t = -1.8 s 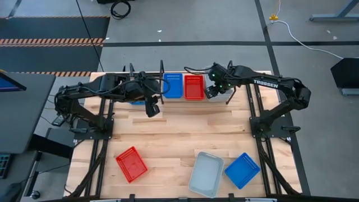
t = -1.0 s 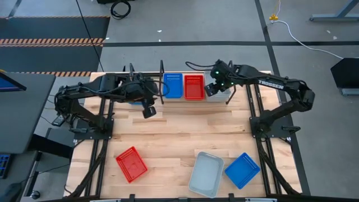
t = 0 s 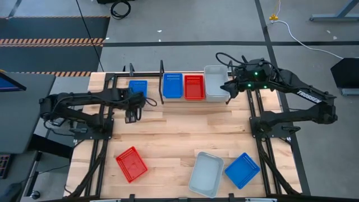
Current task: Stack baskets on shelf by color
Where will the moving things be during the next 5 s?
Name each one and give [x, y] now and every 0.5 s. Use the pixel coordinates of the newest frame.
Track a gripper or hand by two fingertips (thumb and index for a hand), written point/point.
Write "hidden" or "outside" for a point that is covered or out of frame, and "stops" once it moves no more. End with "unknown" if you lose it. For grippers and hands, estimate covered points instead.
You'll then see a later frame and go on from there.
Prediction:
blue perforated basket: [137, 93] [137, 93] [138, 92] [139, 89] [148, 75] [171, 72] [175, 75] [174, 80] [174, 84] stops
robot's left gripper: [134, 103]/[135, 110] [134, 99]/[134, 106] [135, 105]/[135, 109] [139, 103]/[139, 103] [151, 88]/[151, 88] [173, 87]/[173, 87] [174, 92]/[174, 92] [170, 93]/[170, 93] [170, 92]/[170, 94] [170, 92]/[170, 96] [173, 98]/[174, 103]
robot's right gripper: [220, 87]/[223, 85] [217, 91]/[220, 89] [216, 95]/[219, 92] [216, 95]/[219, 92] [214, 93]/[217, 90] [214, 92]/[216, 89] [217, 92]/[220, 90] [218, 94]/[220, 92] stops

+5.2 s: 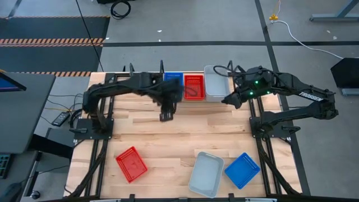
red perforated basket: [132, 164] [132, 164] [132, 164] [132, 164] [133, 163] [146, 147] [170, 112] [186, 83] [193, 81] [194, 84] [193, 86]
robot's left gripper: [173, 104]/[173, 109] [155, 141]/[158, 147] [133, 170]/[139, 179] [135, 174]/[141, 182] [137, 174]/[142, 181] [156, 162]/[156, 162] [177, 116]/[177, 116] [190, 92]/[190, 92] [196, 93]/[196, 93] [198, 94]/[198, 95] [197, 93]/[198, 96]
robot's right gripper: [221, 102]/[224, 99] [223, 119]/[224, 114] [224, 125]/[223, 119] [224, 125]/[223, 120] [224, 125]/[223, 119] [222, 121]/[222, 115] [221, 117]/[224, 112] stops

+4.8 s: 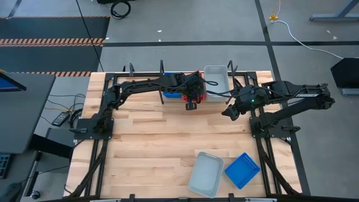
robot's left gripper: [198, 93]/[198, 96] [194, 89]/[195, 93] [195, 110]/[194, 113] [194, 102]/[194, 105] [194, 101]/[194, 103] [194, 103]/[194, 104] [195, 100]/[195, 101] [194, 95]/[194, 96] [195, 97]/[195, 98] [188, 86]/[188, 87] [190, 92]/[191, 93]

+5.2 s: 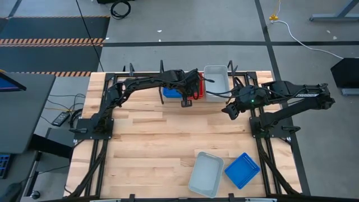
blue perforated basket: [242, 171] [242, 171] [242, 171] [242, 171] [242, 171] [242, 171] [243, 170] [239, 158] [219, 137] [203, 127] [199, 125]
robot's left gripper: [191, 93]/[191, 94] [191, 91]/[191, 91] [191, 110]/[191, 114] [196, 129]/[198, 135] [194, 139]/[198, 143] [192, 148]/[195, 152] [193, 143]/[196, 147] [194, 136]/[197, 140] [189, 123]/[193, 127] [178, 107]/[182, 110] [173, 115]/[180, 117]
robot's right gripper: [222, 111]/[226, 108] [222, 111]/[226, 108] [239, 124]/[243, 120] [246, 149]/[249, 144] [252, 158]/[255, 153] [249, 161]/[252, 157] [246, 157]/[249, 153] [240, 145]/[240, 145] [227, 128]/[228, 128] [210, 119]/[214, 120] [205, 120]/[210, 121]

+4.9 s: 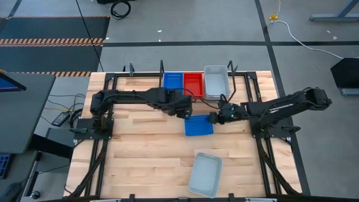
blue perforated basket: [199, 125] [199, 125] [199, 125] [198, 126] [194, 123] [181, 97] [172, 76] [172, 80] [172, 83] stops
human hand: outside outside outside outside outside outside [157, 198]/[154, 190] [160, 195]/[158, 186] [161, 195]/[161, 185] [164, 197]/[163, 188] [168, 200]/[165, 192]
robot's left gripper: [174, 111]/[180, 113] [181, 121]/[189, 122] [184, 126]/[191, 126] [186, 126]/[187, 126] [186, 118]/[186, 118] [179, 82]/[179, 82] [172, 65]/[172, 66] [173, 69]/[173, 69] [173, 70]/[173, 71] [174, 68]/[174, 71] [174, 65]/[174, 71]
robot's right gripper: [205, 119]/[210, 119] [212, 126]/[216, 125] [216, 127]/[220, 126] [217, 127]/[221, 126] [217, 127]/[221, 126] [215, 125]/[218, 125] [213, 123]/[216, 123] [212, 122]/[215, 123] [212, 124]/[215, 125] [212, 126]/[216, 126] [213, 127]/[216, 128]

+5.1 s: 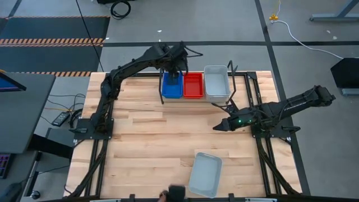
gray plastic basket: [205, 175] [205, 175] [205, 175] [205, 175] [206, 175] [206, 175] [208, 163] [213, 125] [217, 89] [218, 79] [217, 74]
robot's left gripper: [177, 67]/[177, 74] [190, 112]/[189, 119] [196, 154]/[194, 162] [199, 176]/[198, 184] [194, 188]/[191, 197] [197, 185]/[194, 193] [199, 176]/[199, 179] [207, 146]/[207, 147] [210, 96]/[210, 96] [213, 87]/[213, 87] [210, 92]/[210, 92]
robot's right gripper: [213, 128]/[216, 128] [221, 143]/[224, 142] [227, 149]/[230, 147] [227, 131]/[224, 127] [229, 115]/[227, 112] [223, 123]/[222, 120] [226, 124]/[225, 121] [238, 122]/[234, 118] [231, 106]/[230, 102] [227, 99]/[228, 97] [226, 98]/[228, 96]

